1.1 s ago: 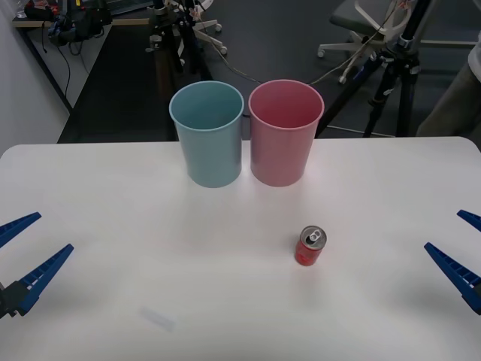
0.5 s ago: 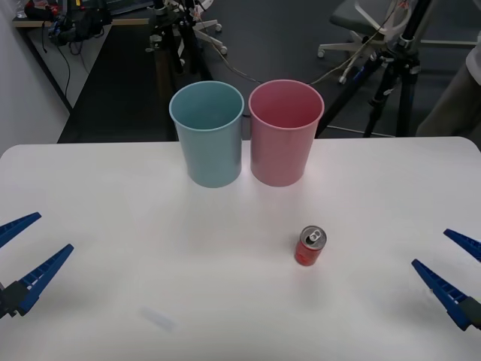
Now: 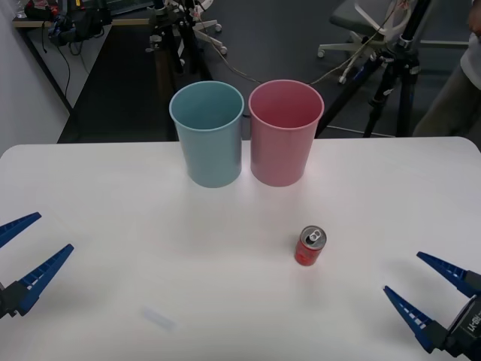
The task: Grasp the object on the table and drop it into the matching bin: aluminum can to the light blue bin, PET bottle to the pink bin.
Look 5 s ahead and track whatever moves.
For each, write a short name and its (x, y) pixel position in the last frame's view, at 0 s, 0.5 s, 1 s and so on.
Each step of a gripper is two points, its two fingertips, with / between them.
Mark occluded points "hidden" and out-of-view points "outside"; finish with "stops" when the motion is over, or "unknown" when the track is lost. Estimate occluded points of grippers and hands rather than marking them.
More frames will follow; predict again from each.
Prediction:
red aluminum can: (310, 245) (310, 245) (310, 245) (310, 245) (310, 245) (310, 245) (310, 245) (307, 244) (304, 239) (298, 202) (292, 166)
robot's right gripper: (389, 290)/(419, 258) (350, 300)/(381, 266) (319, 282)/(352, 252) (301, 272)/(335, 244) (287, 262)/(322, 236) (279, 253)/(314, 228) (284, 247)/(311, 228) (296, 238)/(299, 236) (292, 229)/(295, 228) (285, 189)/(288, 187) (278, 152)/(281, 150)

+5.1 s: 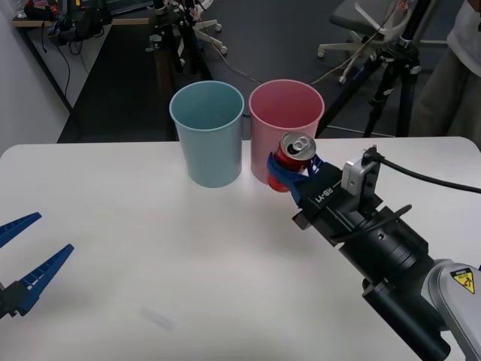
red aluminum can: (292, 161) (266, 123) (240, 85) (219, 58) (210, 55) (208, 75) (207, 126) hidden hidden hidden hidden
robot's right gripper: (276, 147)/(279, 144) (252, 95)/(256, 94) (226, 57)/(229, 55) (206, 47)/(210, 46) (202, 49)/(205, 48) (195, 51)/(213, 45) (181, 55)/(227, 41) (187, 51)/(234, 37) (232, 76)/(280, 58) (315, 140)/(357, 119) (400, 207)/(437, 179)

